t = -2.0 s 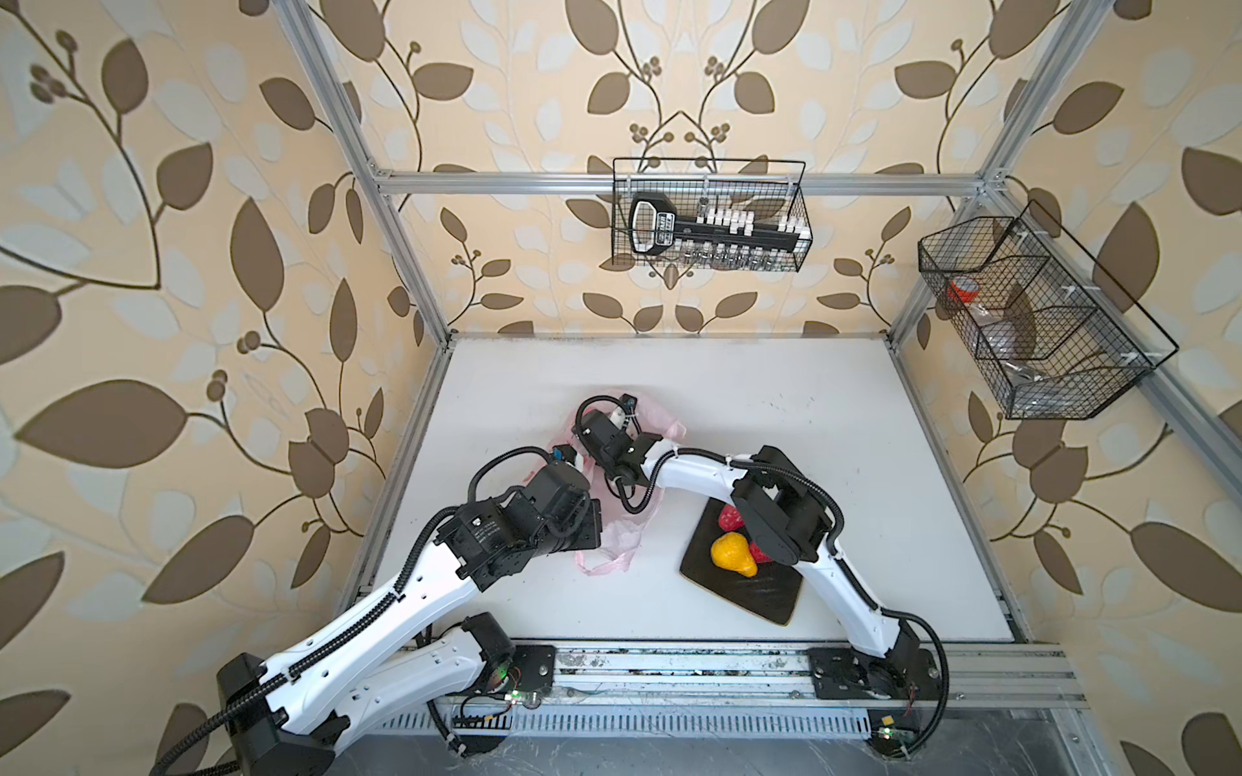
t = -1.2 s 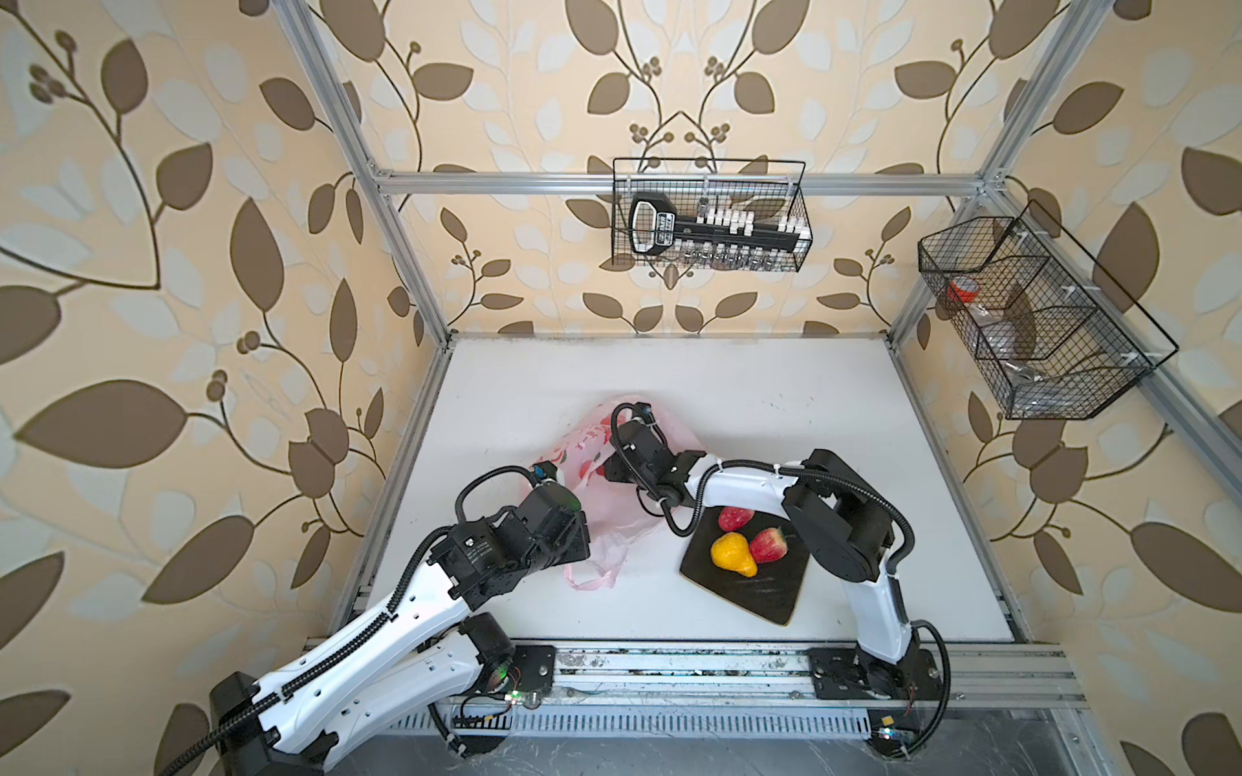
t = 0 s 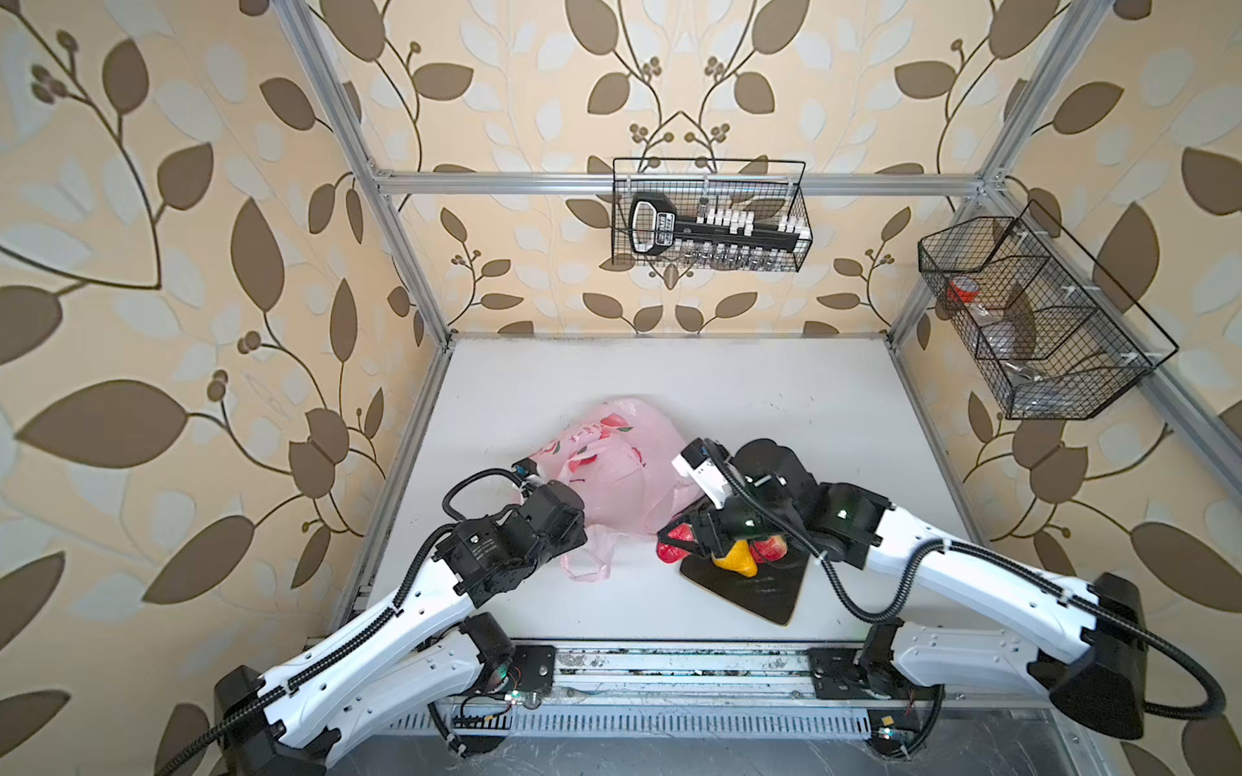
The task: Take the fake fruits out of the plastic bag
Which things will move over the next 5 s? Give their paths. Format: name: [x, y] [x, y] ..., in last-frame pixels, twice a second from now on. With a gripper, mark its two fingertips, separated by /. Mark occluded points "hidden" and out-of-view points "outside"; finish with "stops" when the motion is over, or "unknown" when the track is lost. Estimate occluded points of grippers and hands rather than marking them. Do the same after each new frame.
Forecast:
red fake strawberry: [673, 543] [716, 531] [759, 518] stops
robot's left gripper: [568, 521]/[570, 521] [570, 521]/[571, 521] [570, 521]/[571, 521] [569, 521]/[570, 521] [569, 522]/[570, 521] [568, 521]/[569, 521] [567, 523]/[568, 522] [638, 448]/[639, 448] [596, 521]/[597, 521] [595, 537]/[596, 536] [595, 542]/[596, 542]
robot's right gripper: [660, 537]/[673, 524] [755, 495]/[776, 497] [753, 509]/[774, 509] [738, 515]/[774, 513] [746, 493]/[783, 490] [628, 499]/[649, 486] [581, 483]/[606, 483] [607, 440]/[638, 452] [625, 454]/[660, 467] [611, 441]/[645, 455] [593, 442]/[629, 453]

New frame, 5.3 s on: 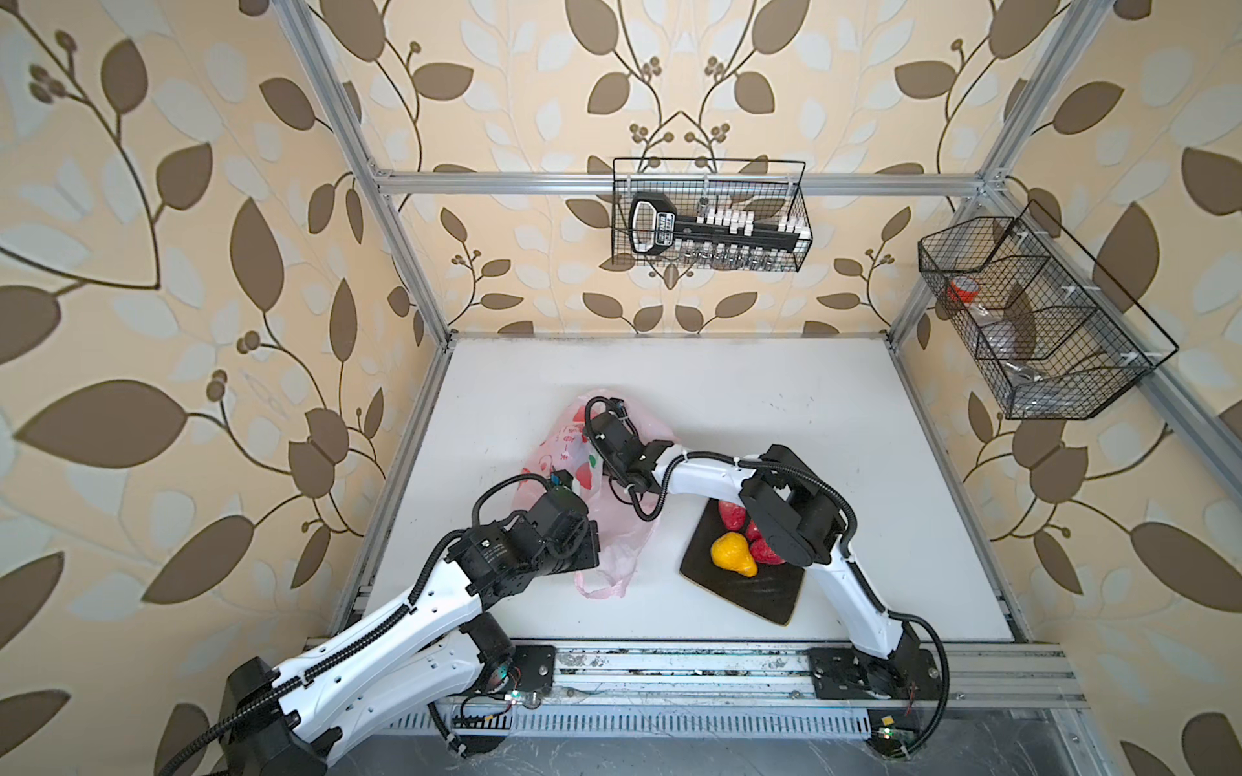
round red-yellow fake apple: hidden hidden hidden [675, 522] [735, 557] hidden [769, 586] stops
robot's left gripper: [595, 543]/[596, 543] [587, 544]/[588, 544] [577, 541]/[578, 541] [572, 530]/[573, 530] stops
robot's right gripper: [570, 450]/[606, 455] [581, 460]/[601, 458] [599, 465]/[617, 463] [632, 511]/[647, 504] [720, 563]/[736, 562] [774, 594]/[793, 602] [758, 578]/[792, 594] [741, 522]/[768, 531] [632, 518]/[651, 510] [581, 508]/[603, 500] [564, 486]/[595, 483]

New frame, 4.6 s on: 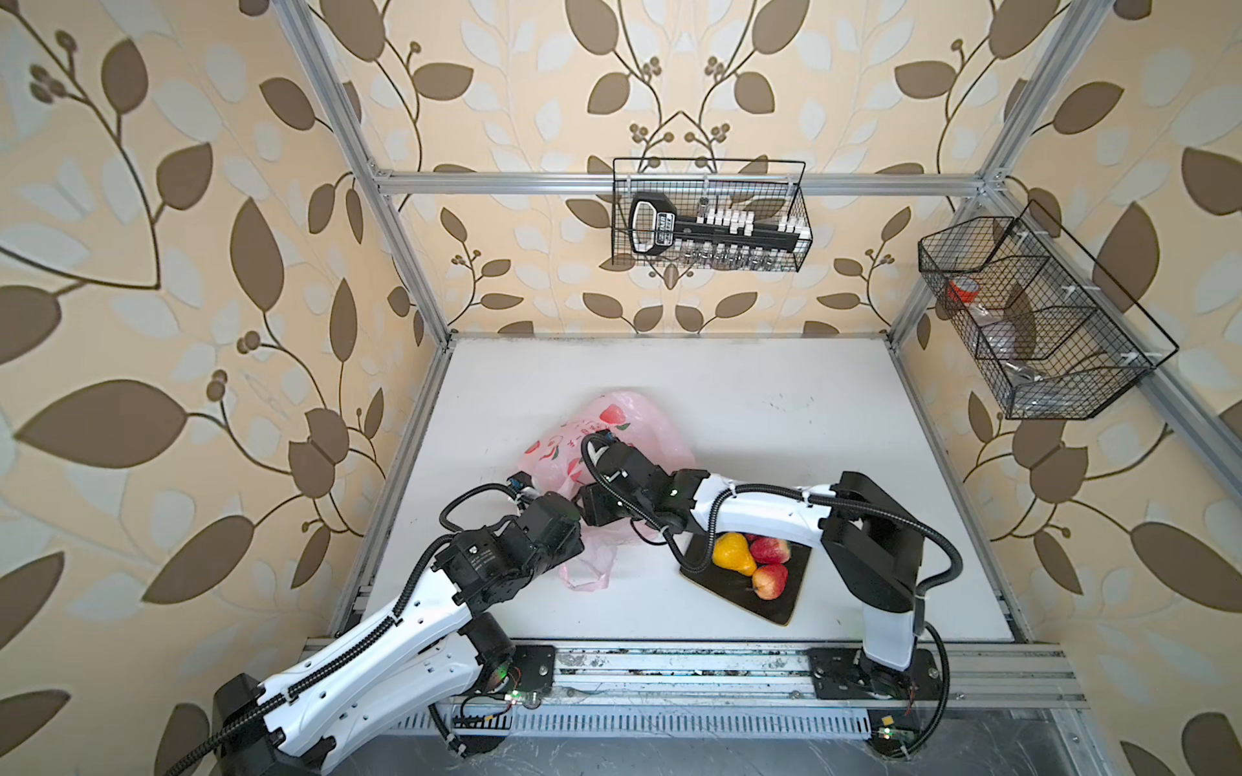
pink plastic bag: [607, 477] [605, 477] [600, 477] [599, 479] [597, 483] [598, 482] [607, 463] [609, 464] [599, 464] [581, 460] [606, 447]
small fake peach: hidden hidden hidden hidden [609, 491] [653, 506] hidden hidden [761, 555] stops
robot's left gripper: [567, 533]/[568, 532] [577, 529]/[579, 528] [588, 527]/[590, 527] [578, 534]/[579, 534] [570, 542]/[571, 542] [563, 544]/[564, 544] [571, 531]/[573, 530] [568, 531]/[575, 528] [531, 542]/[545, 534] [534, 488]/[535, 488] [576, 481]/[584, 480]
robot's right gripper: [574, 502]/[598, 495] [562, 484]/[593, 482] [553, 477]/[575, 473] [577, 476]/[589, 474] [584, 474]/[596, 472] [637, 507]/[648, 502] [733, 530]/[747, 531] [738, 538]/[771, 543] [737, 487]/[772, 494] [724, 472]/[757, 477] [736, 466]/[767, 473]

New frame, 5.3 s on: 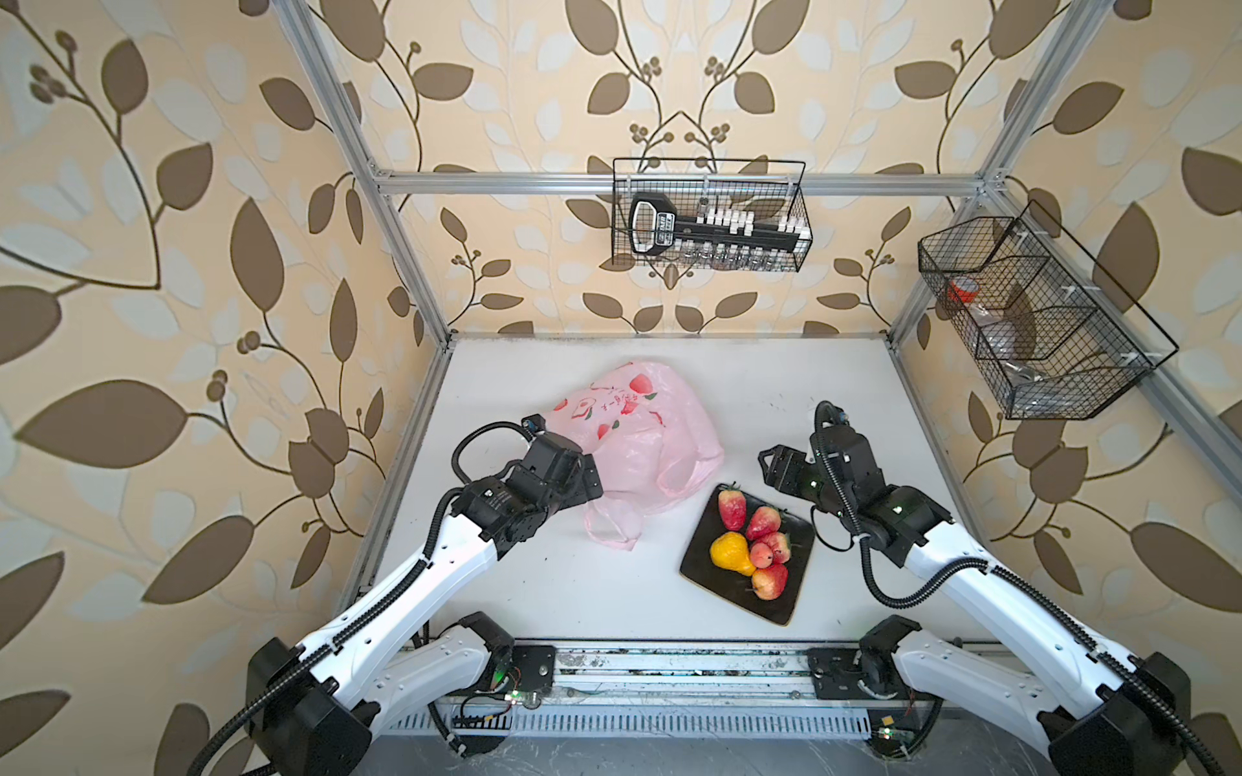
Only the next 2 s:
robot's left gripper: [543, 486]/[593, 471] [473, 464]/[530, 438] [445, 484]/[492, 454] [468, 456]/[515, 438] [476, 447]/[523, 434]
robot's right gripper: [760, 457]/[791, 467] [832, 446]/[871, 469] [827, 449]/[874, 464] [824, 443]/[872, 453] [824, 442]/[872, 452]

